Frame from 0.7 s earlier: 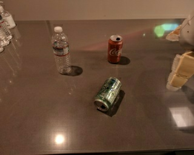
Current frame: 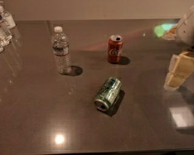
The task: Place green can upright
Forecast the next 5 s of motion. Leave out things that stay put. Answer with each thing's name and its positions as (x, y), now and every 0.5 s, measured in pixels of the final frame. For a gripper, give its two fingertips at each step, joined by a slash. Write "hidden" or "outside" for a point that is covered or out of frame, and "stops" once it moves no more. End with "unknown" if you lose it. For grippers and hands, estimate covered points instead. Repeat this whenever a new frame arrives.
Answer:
robot gripper with yellow fingers: (162, 37)/(168, 90) (141, 43)/(154, 95) (120, 48)/(140, 101) (101, 54)/(128, 106) (90, 61)/(124, 108) (85, 69)/(124, 110) (85, 75)/(127, 111) (86, 81)/(129, 112) (86, 87)/(125, 113) (87, 93)/(121, 113) (92, 99)/(113, 110)

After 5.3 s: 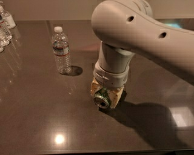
green soda can: (108, 92) (106, 84) (105, 79) (105, 79) (105, 81) (104, 82) (101, 83) (100, 84) (102, 85) (105, 86) (107, 85)
robot gripper with yellow fingers: (92, 96)/(112, 108) (90, 85)/(108, 102) (87, 76)/(104, 97) (88, 72)/(99, 94) (89, 69)/(95, 92) (90, 67)/(93, 90) (90, 68)/(91, 90) (91, 69)/(91, 90) (94, 70)/(94, 89) (98, 71)/(98, 90) (101, 71)/(100, 89)

